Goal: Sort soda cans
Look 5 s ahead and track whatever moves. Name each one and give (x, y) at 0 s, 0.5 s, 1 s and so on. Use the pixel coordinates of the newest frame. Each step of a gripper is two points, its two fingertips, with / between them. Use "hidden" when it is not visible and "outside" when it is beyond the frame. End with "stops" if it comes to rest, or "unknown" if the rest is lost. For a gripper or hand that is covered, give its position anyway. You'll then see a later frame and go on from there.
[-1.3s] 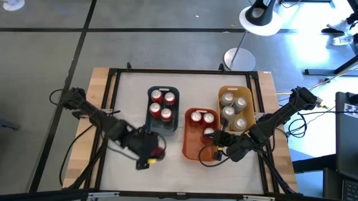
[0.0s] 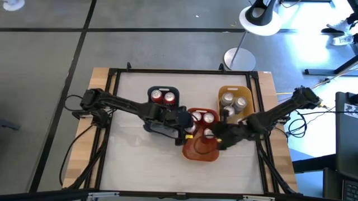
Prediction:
red soda can: (191, 128) (194, 133) stops
robot's left gripper: (193, 123)/(193, 134) (197, 128)/(198, 138) (197, 126)/(198, 140) (187, 122)/(187, 131) (170, 117)/(170, 117) (163, 108)/(163, 109) (155, 104)/(155, 104) (148, 109)/(148, 109) (144, 111)/(144, 111) stops
robot's right gripper: (207, 128)/(207, 128) (214, 132)/(214, 132) (214, 134)/(214, 133) (216, 131)/(216, 131) (225, 117)/(225, 116) (233, 109)/(233, 109) (236, 112)/(236, 111) (235, 111)/(235, 111) (233, 123)/(233, 123) (228, 118)/(228, 118) (226, 112)/(226, 112)

